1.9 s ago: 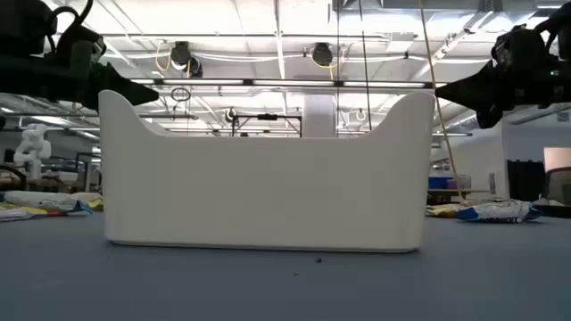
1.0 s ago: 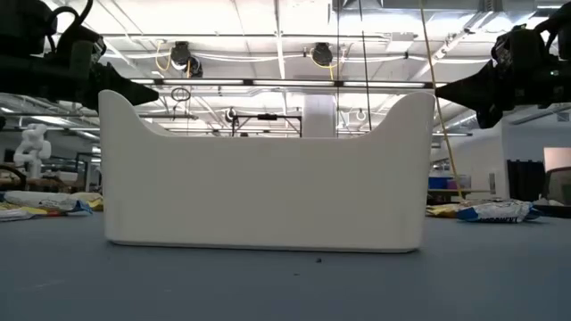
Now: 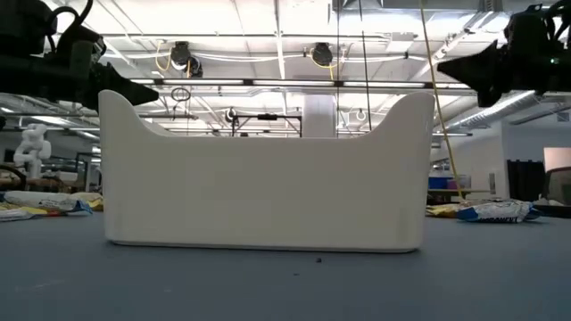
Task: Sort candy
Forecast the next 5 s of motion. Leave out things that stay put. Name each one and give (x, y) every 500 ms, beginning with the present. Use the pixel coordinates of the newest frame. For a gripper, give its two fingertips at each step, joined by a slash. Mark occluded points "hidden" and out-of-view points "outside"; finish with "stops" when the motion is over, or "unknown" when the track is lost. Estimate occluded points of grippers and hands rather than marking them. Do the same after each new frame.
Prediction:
robot's left gripper: (157, 97)/(157, 96) (157, 97)/(157, 96) (157, 97)/(157, 96) (158, 88)/(158, 86) (157, 97)/(157, 96) (157, 99)/(156, 98) (158, 89)/(158, 87) (158, 100)/(158, 99) (161, 119)/(162, 118) (160, 134)/(160, 133) (159, 143)/(159, 142)
robot's right gripper: (438, 64)/(438, 64) (414, 96)/(414, 96) (392, 162)/(393, 163) (382, 187)/(394, 191) (388, 199)/(401, 201) (393, 209)/(400, 210) (399, 191)/(399, 191) (345, 142)/(345, 142) (307, 157)/(307, 157) (304, 183)/(304, 183) (303, 165)/(305, 165)

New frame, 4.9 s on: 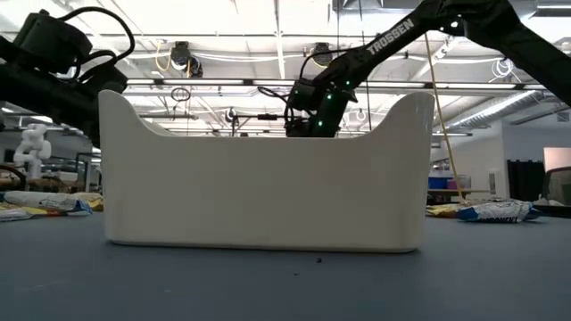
teal candy in clear wrapper: hidden hidden hidden hidden hidden hidden hidden hidden (216, 128) (227, 102) (242, 82)
robot's left gripper: (158, 144)/(159, 143) (160, 145)/(160, 144) (163, 159)/(164, 159) (177, 170)/(177, 170) (184, 177)/(187, 177) (184, 192)/(189, 194) (177, 196)/(182, 199) (175, 198)/(176, 198) (194, 152)/(194, 152) (211, 113)/(211, 113) (225, 65)/(225, 65)
robot's right gripper: (302, 178)/(306, 178) (290, 140)/(290, 140) (321, 120)/(321, 120) (333, 117)/(333, 117) (332, 116)/(332, 116) (331, 116)/(331, 116) (332, 116)/(332, 116) (332, 116)/(332, 116) (332, 116)/(332, 116) (330, 112)/(330, 112) (326, 106)/(326, 106)

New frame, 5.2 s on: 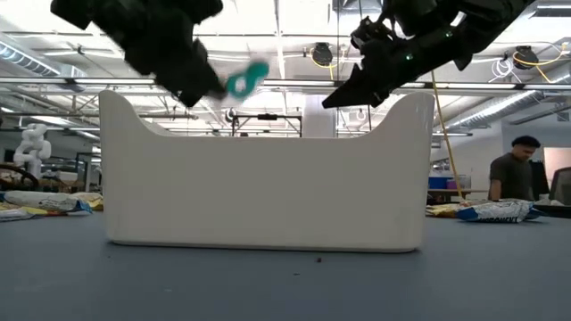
teal candy in clear wrapper: (246, 81) (244, 119) hidden hidden hidden hidden hidden hidden hidden hidden hidden
robot's left gripper: (220, 98)/(220, 98) (217, 148)/(217, 148) (240, 141)/(232, 137) (260, 75)/(260, 75) (260, 112)/(260, 112) (242, 136)/(242, 136) stops
robot's right gripper: (323, 105)/(323, 105) (321, 110)/(321, 110) (323, 123)/(323, 123) (331, 133)/(331, 133) (362, 155)/(362, 155) (393, 184)/(394, 184) (403, 210)/(407, 207) (409, 212)/(410, 211) (390, 180)/(390, 180) (379, 192)/(380, 190) (378, 211)/(378, 207)

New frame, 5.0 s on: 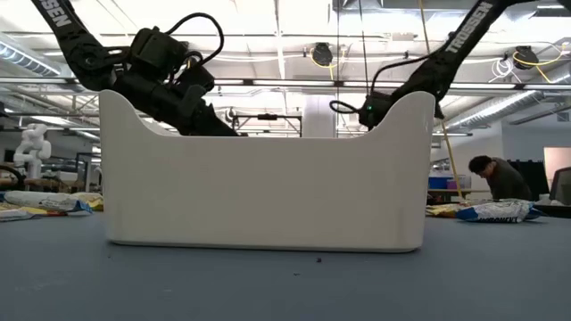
robot's right gripper: (378, 211)/(378, 207) (365, 191)/(365, 191) (361, 178)/(361, 178) (330, 143)/(331, 142) (307, 153)/(308, 153) (300, 184)/(304, 185) (295, 192)/(303, 192) (296, 200)/(304, 201) (304, 200)/(305, 200) (304, 187)/(305, 187) (305, 202)/(309, 202)

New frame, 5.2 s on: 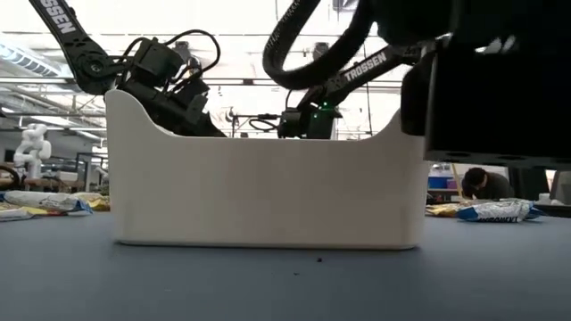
robot's right gripper: (306, 203)/(310, 203) (310, 195)/(310, 195) (293, 142)/(293, 142) (271, 124)/(271, 124) (286, 200)/(286, 200) (285, 158)/(285, 157) (349, 147)/(349, 147) (381, 184)/(382, 184) (377, 205)/(382, 203) (380, 206)/(381, 205) (368, 152)/(368, 152)

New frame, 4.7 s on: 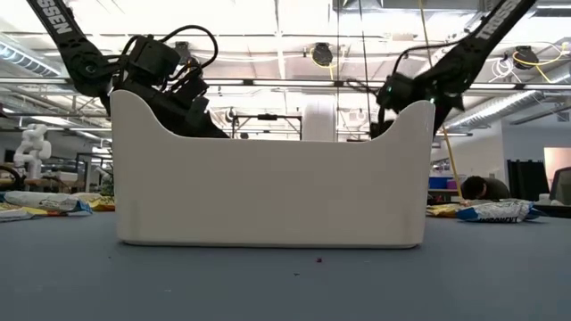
robot's left gripper: (232, 142)/(232, 142) (232, 142)/(232, 142) (232, 141)/(232, 141) (232, 141)/(232, 141) (232, 141)/(232, 141) (232, 141)/(233, 141) (233, 140)/(233, 140) (234, 141)/(234, 141) (234, 143)/(235, 142) (221, 150)/(221, 150) (191, 151)/(191, 151)
robot's right gripper: (381, 189)/(381, 189) (367, 147)/(367, 147) (380, 202)/(388, 201) (377, 206)/(388, 207) (370, 210)/(382, 213) (375, 199)/(376, 199) (327, 131)/(328, 132) (309, 174)/(309, 174) (312, 180)/(316, 181) (322, 143)/(322, 143) (354, 135)/(354, 135)

